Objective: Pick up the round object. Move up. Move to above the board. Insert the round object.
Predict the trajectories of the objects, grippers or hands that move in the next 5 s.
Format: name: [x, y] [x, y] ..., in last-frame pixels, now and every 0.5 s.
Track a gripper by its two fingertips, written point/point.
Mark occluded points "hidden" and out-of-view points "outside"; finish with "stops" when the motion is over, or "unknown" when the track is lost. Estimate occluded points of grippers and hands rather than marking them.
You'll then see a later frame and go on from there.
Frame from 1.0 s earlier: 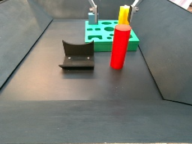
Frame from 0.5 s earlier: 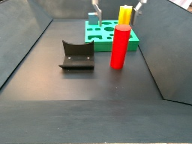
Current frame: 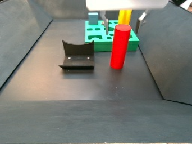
red cylinder: [120, 47] [120, 47] [120, 47] [120, 46] [121, 43] [121, 38] [124, 28] [132, 19] [130, 7] [119, 1] hidden
gripper: [108, 34]/[134, 33] [107, 42]/[132, 41] [107, 42]/[132, 41] [114, 41]/[125, 41] [115, 40]/[127, 39] [115, 36]/[126, 36] [117, 22]/[129, 22] [130, 6]/[143, 6] outside outside outside

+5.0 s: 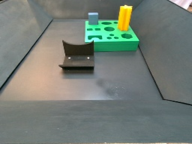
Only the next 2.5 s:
red cylinder: hidden hidden [106, 2] [109, 8] [111, 12] [110, 16]
gripper: outside outside outside outside [108, 4]/[116, 5] [106, 7]/[114, 8]

